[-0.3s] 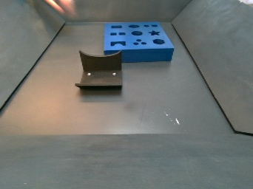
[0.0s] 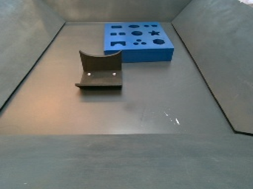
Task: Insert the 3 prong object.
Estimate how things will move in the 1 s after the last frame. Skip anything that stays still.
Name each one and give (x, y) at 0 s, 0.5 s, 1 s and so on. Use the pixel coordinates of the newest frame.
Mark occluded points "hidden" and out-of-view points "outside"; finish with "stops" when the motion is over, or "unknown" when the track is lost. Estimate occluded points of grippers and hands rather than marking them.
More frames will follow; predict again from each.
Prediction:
red three-prong object: hidden (141, 4) (140, 21)

